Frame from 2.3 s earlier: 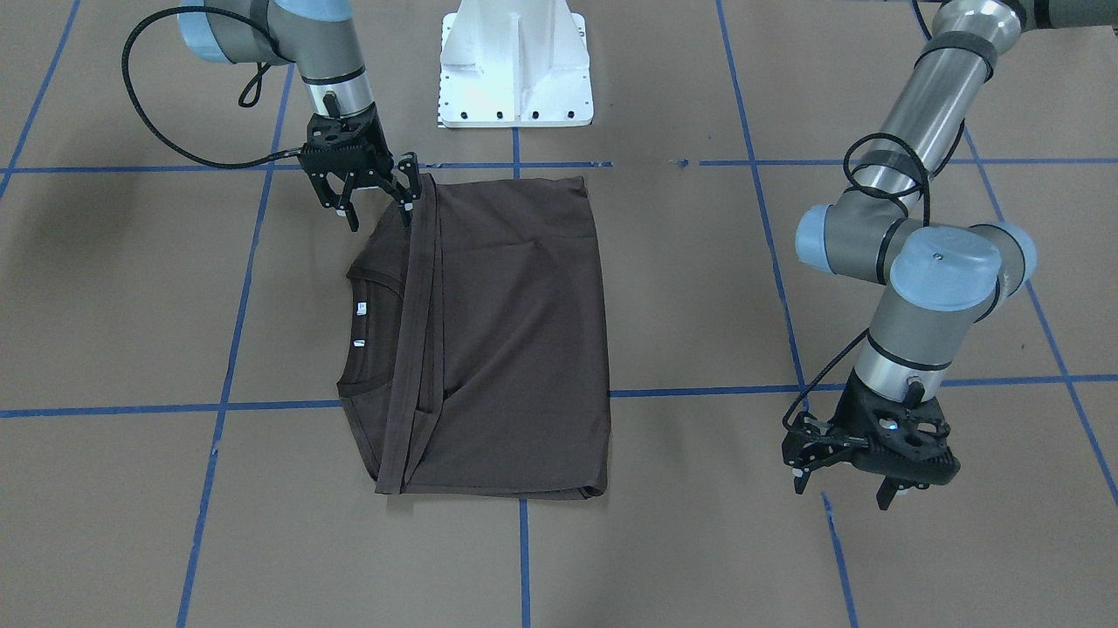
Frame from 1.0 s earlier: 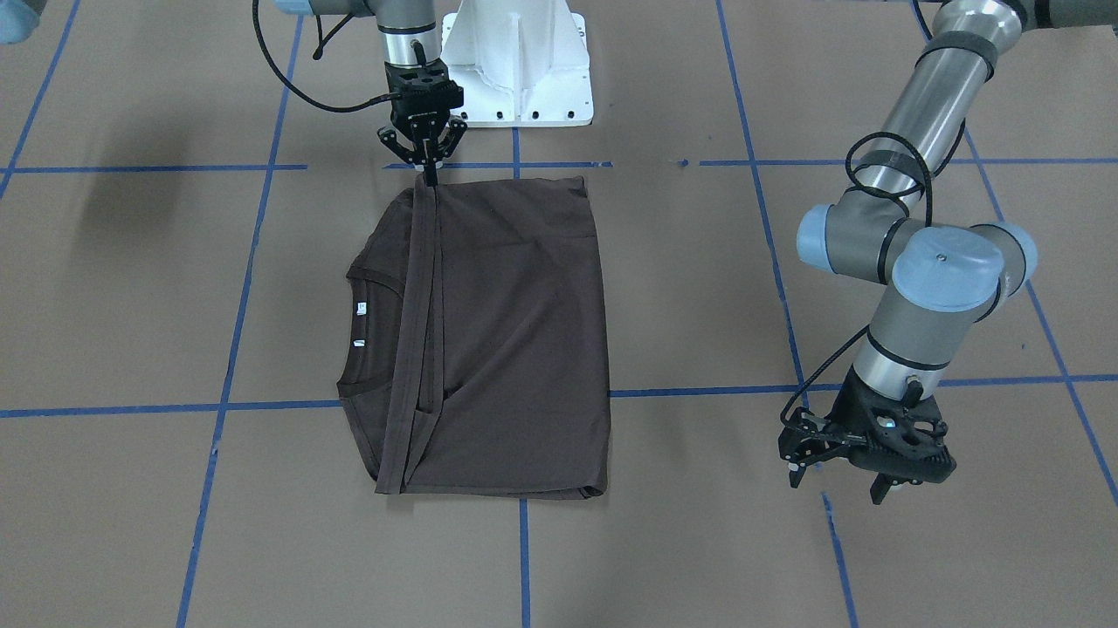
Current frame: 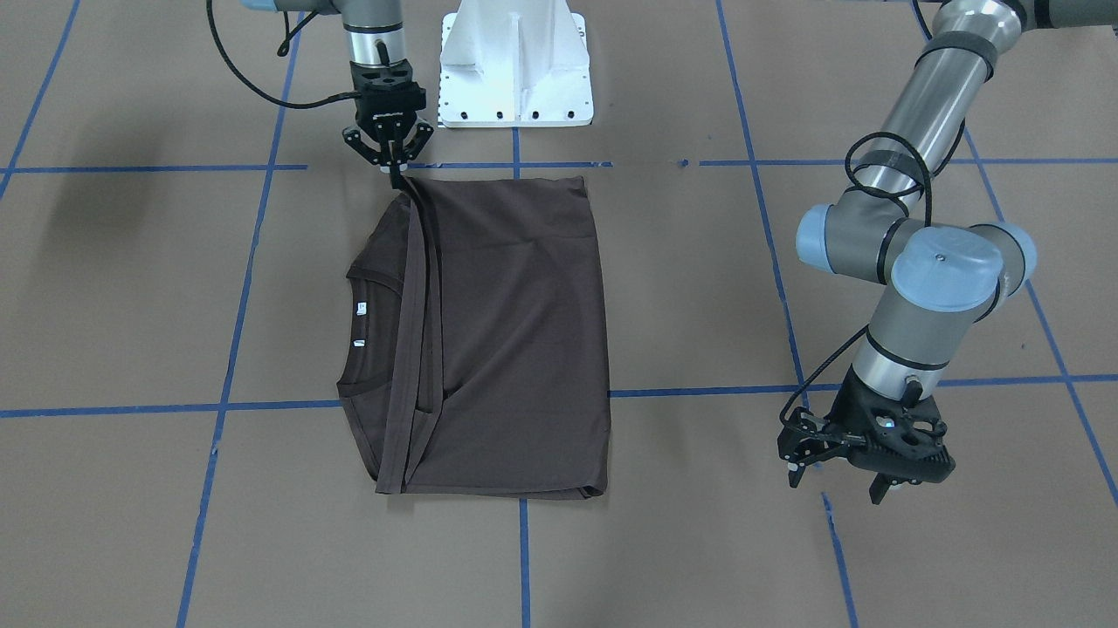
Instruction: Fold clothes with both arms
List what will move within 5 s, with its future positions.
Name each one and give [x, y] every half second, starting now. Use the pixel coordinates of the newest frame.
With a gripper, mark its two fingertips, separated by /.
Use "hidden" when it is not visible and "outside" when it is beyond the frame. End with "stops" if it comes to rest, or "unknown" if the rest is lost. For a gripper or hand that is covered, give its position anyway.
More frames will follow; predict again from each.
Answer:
robot's left gripper: [869, 498]/[794, 482] [866, 497]/[792, 482] [865, 497]/[790, 482] [860, 495]/[786, 480] [855, 492]/[782, 476] [850, 489]/[777, 473] [848, 489]/[776, 473] [812, 460]/[743, 444] [697, 311]/[637, 296] [603, 193]/[556, 190] [578, 178]/[545, 180]
robot's right gripper: [398, 187]/[398, 187] [374, 187]/[374, 187] [397, 176]/[359, 178] [414, 194]/[355, 199] [427, 227]/[369, 231] [400, 237]/[341, 239] [347, 251]/[286, 251] [329, 236]/[263, 238] [330, 206]/[273, 216] stops

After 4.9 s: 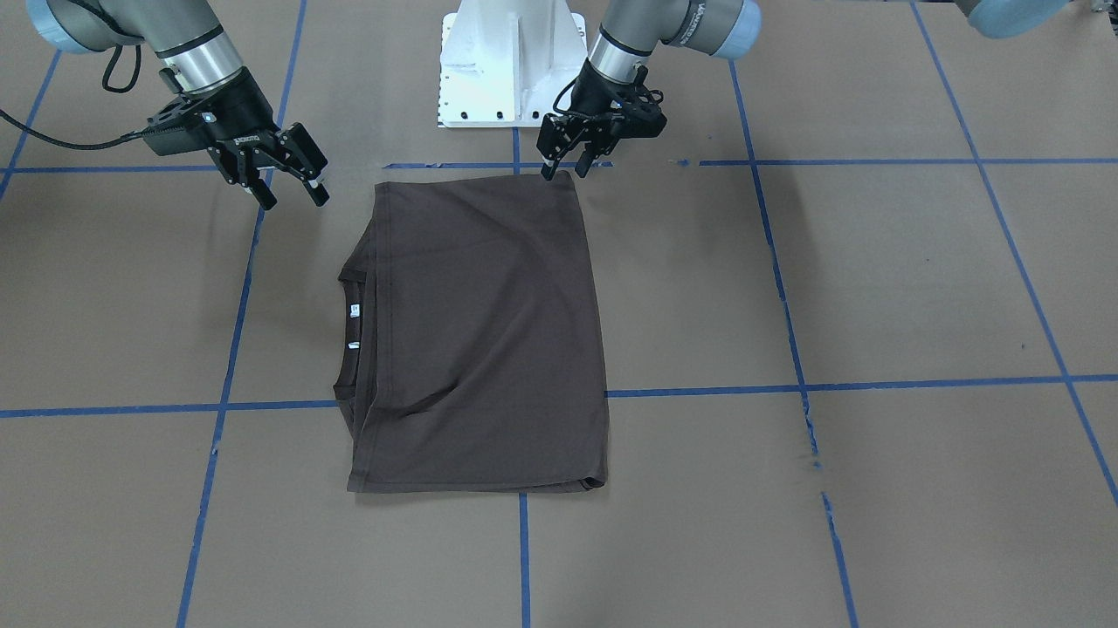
robot's left gripper: [579, 177]/[545, 179] [578, 184]/[548, 186] [579, 186]/[549, 189] [577, 185]/[547, 188] [575, 183]/[545, 187] [574, 182]/[545, 185] [570, 184]/[540, 187] [567, 187]/[540, 190] [553, 190]/[552, 190] stops
robot's right gripper: [323, 204]/[275, 208] [320, 206]/[272, 210] [318, 207]/[269, 210] [317, 209]/[268, 212] [315, 211]/[266, 214] [314, 211]/[265, 214] [314, 212]/[265, 215] [314, 212]/[265, 215] [315, 213]/[266, 215] [320, 224]/[275, 222] [361, 227]/[316, 214]

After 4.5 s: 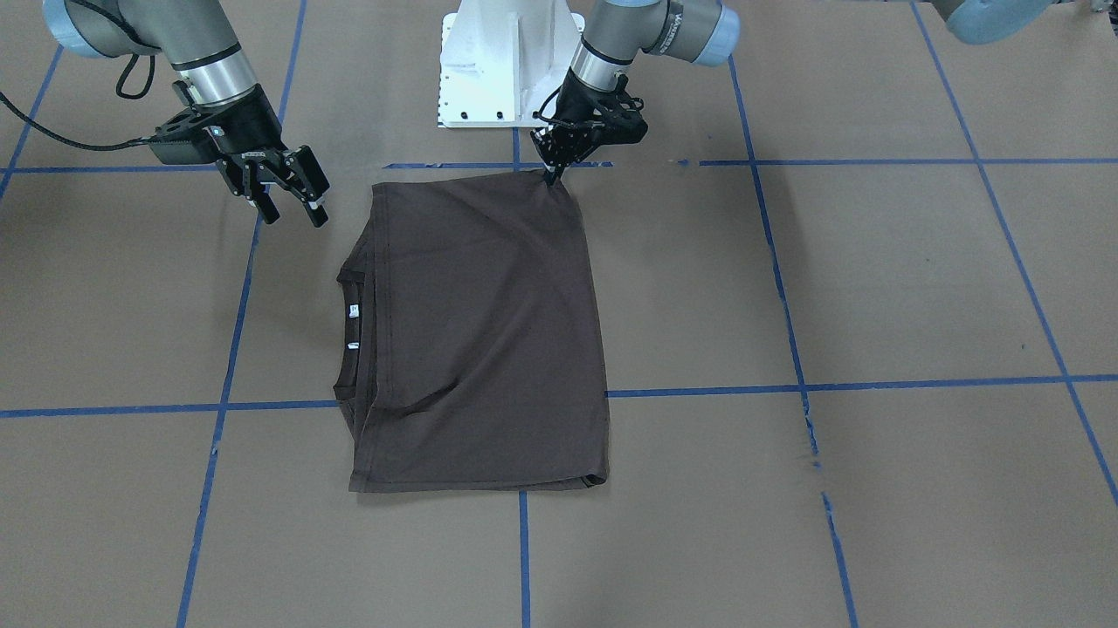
dark brown T-shirt: [473, 335] [473, 335] [473, 335] [473, 335] [473, 337] [473, 338] [473, 338] [477, 321] [487, 278] [494, 248] [494, 265]
robot's left gripper: [549, 184]/[548, 184] [549, 184]/[548, 184] [550, 185]/[548, 185] [552, 189]/[551, 189] [554, 190]/[552, 190] [555, 191]/[554, 191] [555, 192]/[554, 192] [555, 181]/[554, 181] [560, 137]/[559, 137] [578, 74]/[576, 73] [590, 118]/[588, 117]
robot's right gripper: [323, 225]/[277, 222] [363, 226]/[318, 212] [384, 212]/[340, 200] [392, 213]/[356, 204] [394, 217]/[363, 210] [395, 217]/[373, 211] [391, 216]/[389, 215] [393, 213]/[390, 212] [395, 189]/[393, 189] [391, 100]/[388, 100] [396, 134]/[393, 134]

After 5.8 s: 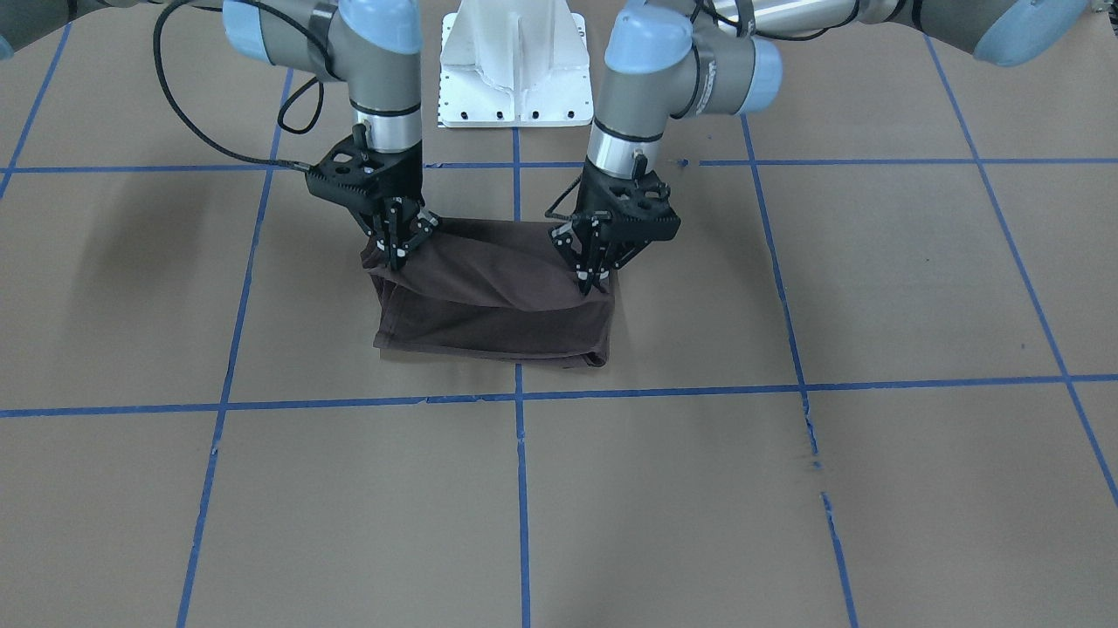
robot's left gripper: [587, 289]/[586, 289] [592, 324]/[591, 324] [629, 329]/[584, 324] [659, 331]/[596, 321] stops
robot's right gripper: [397, 265]/[394, 264] [393, 300]/[390, 299] [429, 299]/[391, 290] [474, 279]/[412, 274] [462, 293]/[402, 290] [446, 311]/[385, 308] [441, 329]/[377, 326] [464, 291]/[399, 291] [438, 283]/[378, 283] [429, 284]/[369, 286] [412, 307]/[350, 308]

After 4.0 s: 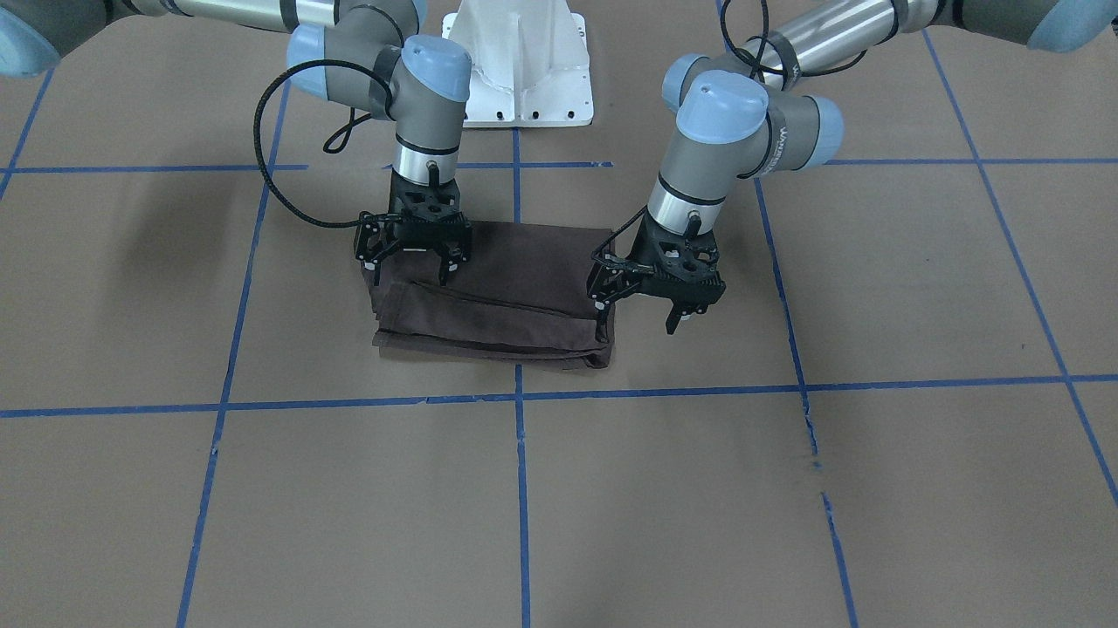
robot's left gripper: [666, 331]/[603, 322] [666, 331]/[604, 322] [666, 331]/[604, 322] [665, 330]/[603, 321] [659, 329]/[597, 320] [633, 315]/[574, 306] [619, 309]/[563, 299] [623, 326]/[564, 319] [647, 381]/[585, 381] [688, 432]/[622, 434] [690, 436]/[624, 428]
robot's right gripper: [439, 283]/[378, 283] [429, 284]/[369, 285] [413, 305]/[352, 306] [392, 373]/[324, 370] [365, 426]/[292, 424] [361, 409]/[282, 410] [353, 400]/[272, 401] [348, 398]/[267, 399] [346, 397]/[265, 398] [351, 394]/[270, 395] [400, 352]/[325, 355]

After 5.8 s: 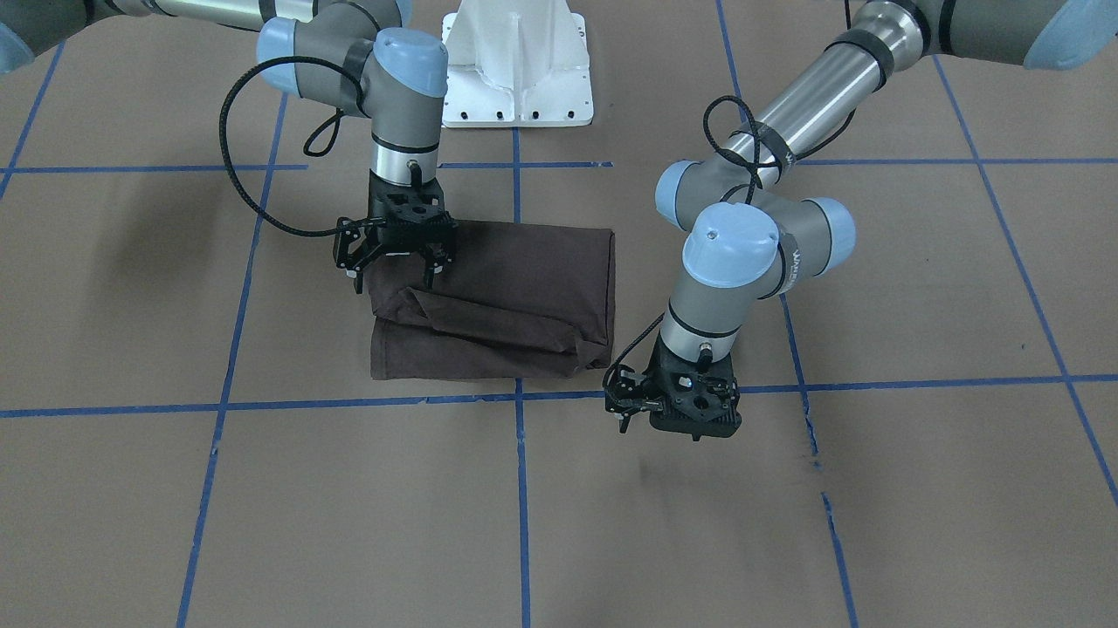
robot's left gripper: [691, 436]/[625, 428] [692, 436]/[626, 428] [696, 436]/[630, 428] [702, 435]/[636, 427] [702, 435]/[637, 426] [700, 432]/[634, 423] [687, 422]/[621, 412] [647, 383]/[582, 372] [733, 316]/[661, 298] [1010, 293]/[920, 269] outside/[1084, 227]
robot's right gripper: [425, 286]/[361, 291] [427, 285]/[385, 287] [429, 283]/[390, 283] [421, 289]/[393, 289] [405, 306]/[393, 306] [385, 377]/[385, 377] [386, 396]/[372, 396] [344, 405]/[273, 407] [133, 380]/[40, 395] outside outside

